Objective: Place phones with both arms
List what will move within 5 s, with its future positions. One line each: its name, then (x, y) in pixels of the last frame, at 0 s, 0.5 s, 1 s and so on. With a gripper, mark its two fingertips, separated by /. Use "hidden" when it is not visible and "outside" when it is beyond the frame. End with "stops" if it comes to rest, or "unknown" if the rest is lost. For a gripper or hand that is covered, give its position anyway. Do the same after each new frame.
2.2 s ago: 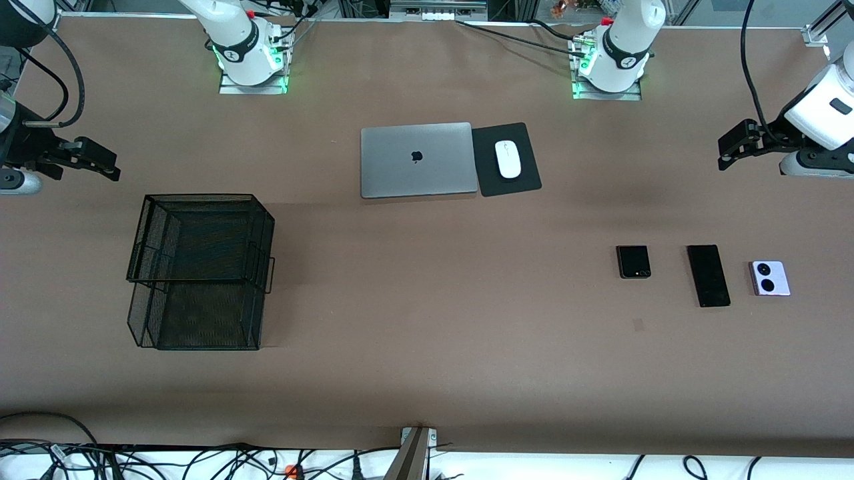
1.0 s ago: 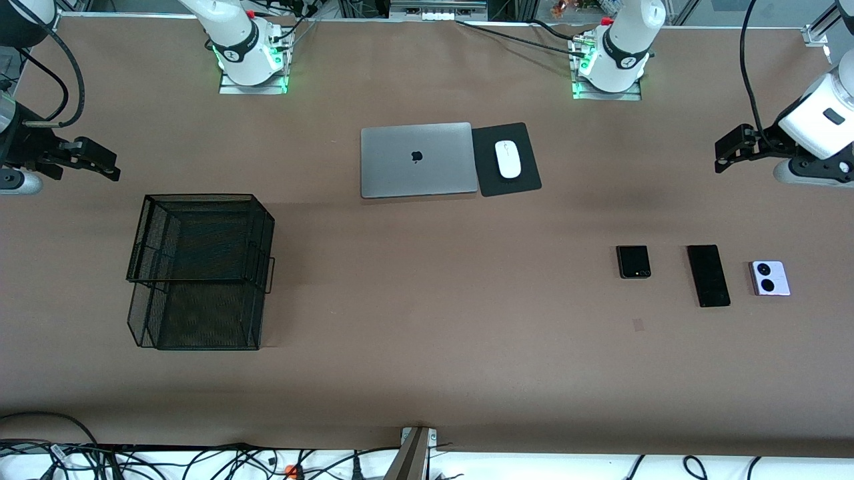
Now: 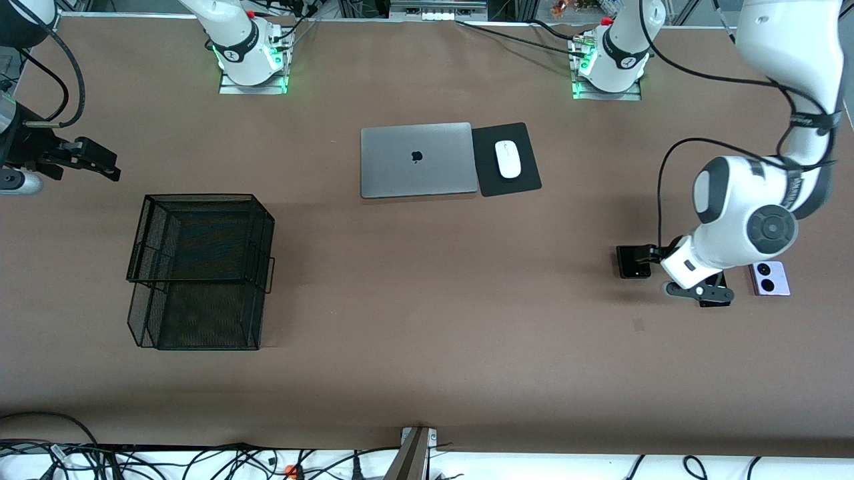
small black folded phone: (634, 261) (634, 261) (634, 261) (634, 261) (634, 261) (634, 263) (618, 262) hidden hidden hidden (435, 256)
robot's left gripper: (640, 260)/(678, 264) (630, 260)/(665, 262) (614, 255)/(648, 256) (614, 256)/(648, 257) (614, 257)/(646, 257) (619, 261)/(647, 261) (612, 254)/(645, 258) (507, 235)/(540, 240) (430, 246)/(458, 247) (416, 248)/(450, 251) (460, 251)/(499, 249)
robot's right gripper: (63, 175)/(116, 177) (63, 175)/(116, 177) (63, 175)/(116, 177) (63, 175)/(116, 177) (64, 175)/(117, 177) (64, 176)/(117, 177) (64, 176)/(117, 177) (64, 176)/(117, 177) (64, 176)/(117, 177) (64, 176)/(117, 177) (81, 182)/(134, 182)

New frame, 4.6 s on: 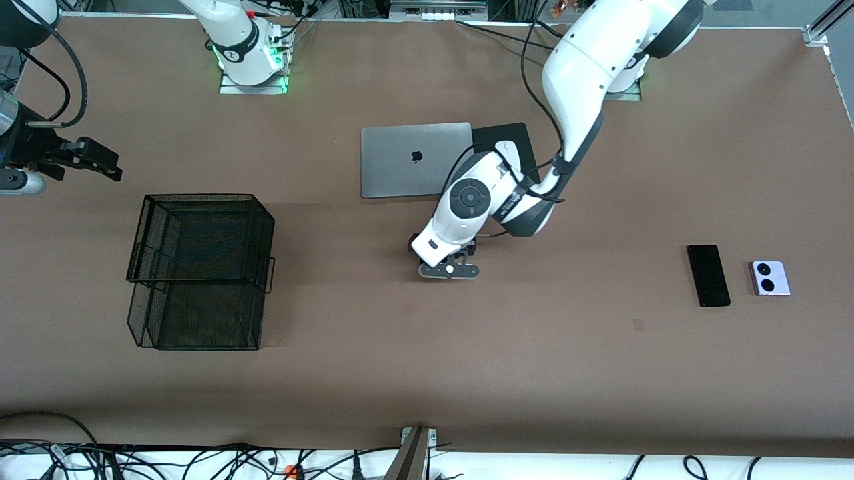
small black folded phone: hidden (435, 256) (435, 256) (435, 256) (435, 256) (435, 256) (435, 256) (435, 256) (434, 257) (418, 244) (406, 233)
robot's left gripper: (420, 251)/(454, 253) (486, 249)/(527, 244) (613, 231)/(663, 222) (664, 225)/(721, 221) (658, 222)/(713, 221) (657, 186)/(711, 185) (659, 187)/(712, 185) (662, 183)/(716, 181) stops
robot's right gripper: (64, 176)/(117, 177) (107, 191)/(158, 191) (261, 195)/(308, 201) (393, 186)/(435, 195) (415, 211)/(452, 221) (418, 238)/(452, 246) (418, 247)/(451, 254) (416, 250)/(450, 256) (420, 253)/(448, 258) (409, 248)/(440, 254) (348, 220)/(387, 225)

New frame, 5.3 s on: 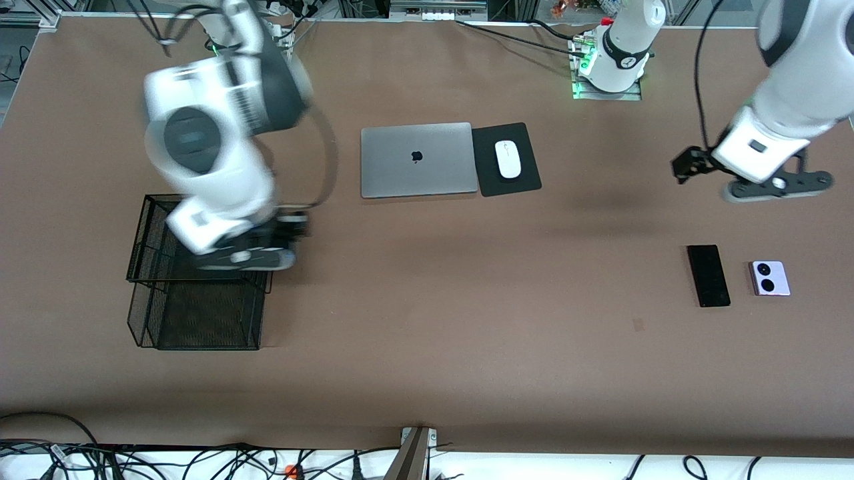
long black smartphone: (709, 275) (709, 275) (709, 275) (708, 274) (706, 273) (704, 273) (663, 268) (569, 257) (505, 257) (446, 259) (440, 255)
robot's left gripper: (682, 179)/(734, 173) (731, 225)/(778, 216) (714, 279)/(752, 277) (701, 280)/(736, 280) (694, 278)/(729, 279) (696, 277)/(723, 277) (680, 273)/(710, 272) (559, 261)/(591, 262) (450, 255)/(479, 255) (429, 259)/(457, 259) (424, 253)/(455, 255)
robot's right gripper: (252, 236)/(293, 238) (136, 247)/(176, 244) (143, 241)/(177, 237) (152, 238)/(185, 236) (138, 246)/(177, 245) (106, 234)/(152, 232) (87, 221)/(136, 219) stops

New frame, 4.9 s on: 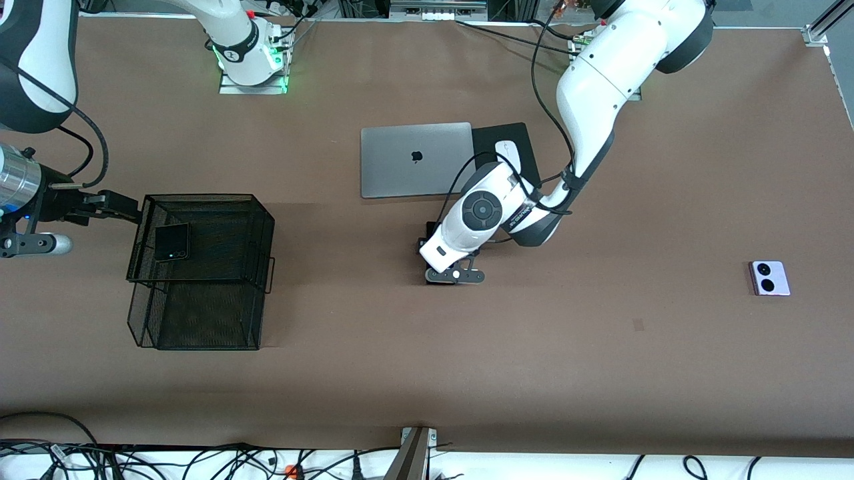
long black smartphone: (440, 255) (440, 255) (440, 255) (440, 255) (440, 255) (440, 255) (440, 255) (441, 255) (442, 255) (434, 249) (419, 244)
robot's left gripper: (426, 253)/(453, 255) (430, 257)/(465, 259) (525, 256)/(567, 254) (645, 267)/(691, 267) (745, 268)/(794, 269) (771, 291)/(817, 296) (755, 279)/(794, 282) (749, 279)/(785, 281) stops
robot's right gripper: (89, 220)/(138, 219) (89, 220)/(138, 219) (125, 227)/(174, 226) (264, 235)/(311, 237) (395, 228)/(436, 230) (424, 222)/(461, 221) (424, 237)/(459, 236) (422, 245)/(456, 243) (426, 247)/(454, 245) (426, 246)/(454, 245) (406, 225)/(440, 227)

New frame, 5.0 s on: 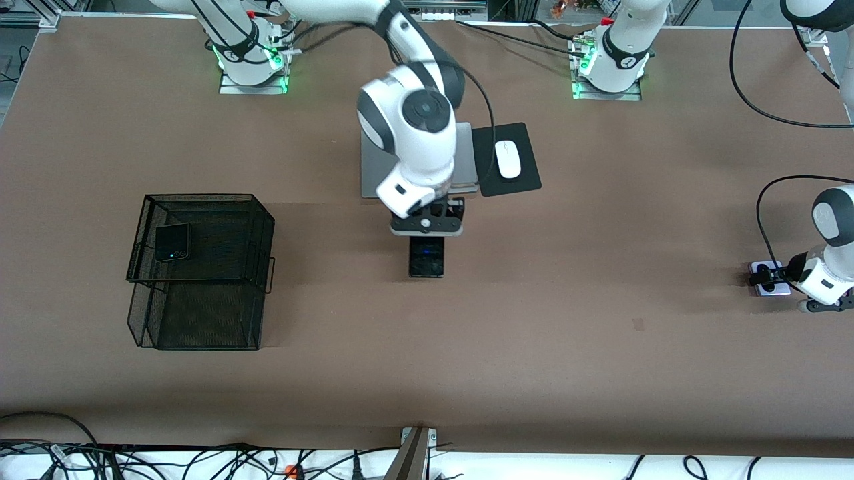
long black smartphone: (427, 244) (333, 242) (214, 231) (210, 230) (209, 230) (213, 232) stops
lavender flip phone: (769, 277) (771, 279) (766, 284) (653, 276) (538, 268) hidden (448, 252) stops
robot's left gripper: (753, 282)/(788, 277) (751, 280)/(781, 276) (747, 284)/(778, 283) (675, 288)/(710, 293) (524, 263)/(558, 267) (441, 253)/(471, 257) (430, 250)/(466, 254) (509, 251)/(554, 252) (631, 229)/(682, 237) (712, 197)/(766, 198) (729, 181)/(783, 180)
robot's right gripper: (410, 228)/(443, 229) (318, 222)/(356, 225) (194, 215)/(230, 214) (188, 204)/(220, 203) (190, 212)/(222, 211) (198, 217)/(229, 217) (195, 219)/(232, 220) (166, 217)/(207, 218) (211, 215)/(253, 224) (348, 224)/(383, 244) (421, 227)/(452, 244)

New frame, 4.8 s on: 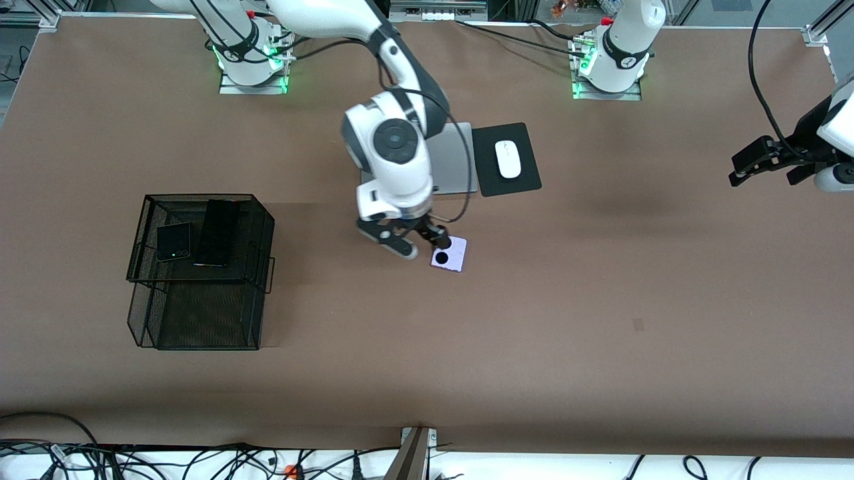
lavender flip phone: (448, 252) (448, 252) (448, 252) (448, 252) (448, 252) (445, 251) (440, 247) (435, 242) (365, 244) (246, 277) (176, 311)
robot's right gripper: (401, 229)/(434, 248) (430, 229)/(461, 244) (427, 242)/(458, 256) (431, 247)/(461, 259) (433, 247)/(465, 257) (435, 249)/(463, 257) (434, 248)/(463, 257) (426, 239)/(458, 248) (345, 234)/(383, 241) (220, 266)/(261, 265) (152, 303)/(191, 297)

